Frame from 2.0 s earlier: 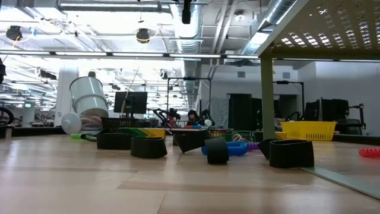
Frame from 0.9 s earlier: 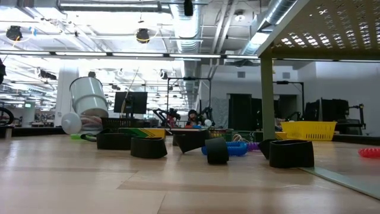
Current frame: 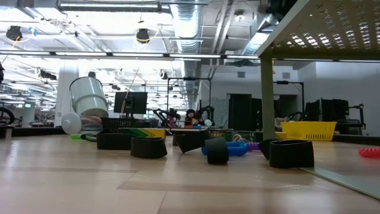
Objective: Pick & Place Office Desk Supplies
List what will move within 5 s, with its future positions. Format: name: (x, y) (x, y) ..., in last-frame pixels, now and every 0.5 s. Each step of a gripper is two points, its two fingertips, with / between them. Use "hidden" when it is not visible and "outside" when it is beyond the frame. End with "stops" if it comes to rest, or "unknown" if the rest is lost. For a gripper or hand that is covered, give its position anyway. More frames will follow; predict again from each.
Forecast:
black fabric band: hidden (305, 87) (304, 97) (304, 99) (302, 109) hidden hidden hidden hidden hidden hidden
black fabric band: (90, 137) (90, 137) (90, 137) (90, 137) (90, 137) (90, 137) (90, 137) (90, 137) (98, 129) (110, 114) (125, 76)
robot's left gripper: outside outside outside outside outside outside outside (75, 81)/(77, 76) (97, 126)/(104, 123) (103, 137)/(107, 137) (155, 53)/(155, 53)
robot's right gripper: (284, 45)/(284, 45) (299, 91)/(299, 91) (298, 101)/(298, 101) (299, 100)/(299, 100) (297, 100)/(302, 99) (295, 98)/(306, 96) (280, 47)/(289, 52) outside outside outside outside

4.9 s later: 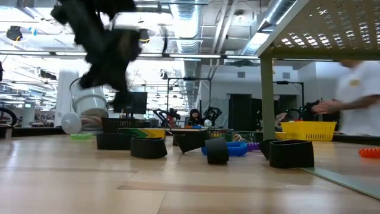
black fabric band: (120, 103) (145, 10) (172, 3) (171, 3) (171, 3) (171, 2) hidden hidden hidden (284, 77) (294, 92)
robot's left gripper: (134, 93)/(134, 92) outside outside outside outside outside outside outside outside outside outside
robot's right gripper: outside outside outside outside outside outside outside outside (272, 43)/(272, 43) (288, 74)/(288, 74) (299, 94)/(299, 94)

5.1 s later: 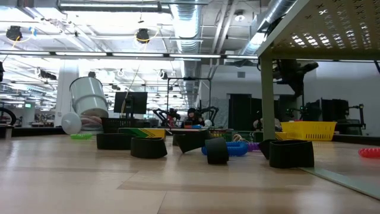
black fabric band: (115, 141) (115, 141) (115, 141) (115, 141) (115, 141) (115, 141) (115, 141) (115, 141) (122, 133) (152, 84) (172, 17)
robot's left gripper: outside outside outside outside outside (93, 40)/(87, 20) (102, 94)/(87, 90) (130, 128)/(120, 129) (123, 142)/(119, 142) (177, 55)/(177, 55) outside
robot's right gripper: (302, 95)/(302, 95) (307, 98)/(307, 98) (303, 96)/(308, 95) (302, 90)/(307, 89) (255, 46)/(258, 50) outside outside outside outside outside outside

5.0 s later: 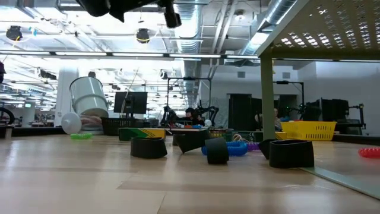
black fabric band: (172, 17) (189, 1) (190, 0) hidden hidden hidden hidden (282, 82) (299, 98) (302, 105) (302, 105)
robot's right gripper: outside outside outside outside outside outside (264, 43)/(264, 43) (289, 93)/(289, 93) (306, 97)/(306, 97) (306, 101)/(306, 101) (306, 101)/(306, 101)

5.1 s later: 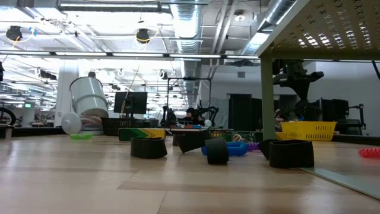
black fabric band: (182, 140) (182, 140) (182, 140) (182, 140) (182, 140) (182, 140) (182, 140) (181, 140) (190, 109) (179, 37) (186, 3)
robot's left gripper: outside outside outside outside outside (161, 79)/(170, 67) (171, 128)/(181, 122) (167, 141)/(177, 138) (182, 131)/(182, 131) outside outside
robot's right gripper: (306, 101)/(306, 101) (300, 100)/(305, 100) (298, 93)/(303, 93) (252, 42)/(255, 46) outside outside outside outside outside outside outside

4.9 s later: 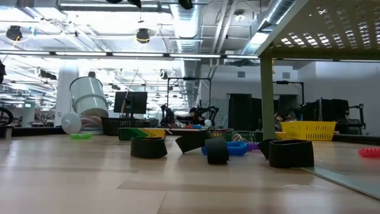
black fabric band: (186, 3) (187, 3) (188, 1) (188, 1) (186, 0) hidden hidden (287, 97) (308, 95) stops
robot's right gripper: outside outside outside outside outside outside (252, 36)/(252, 36) (280, 94)/(280, 94) (306, 101)/(306, 101) (309, 104)/(310, 103) (306, 103)/(309, 102)

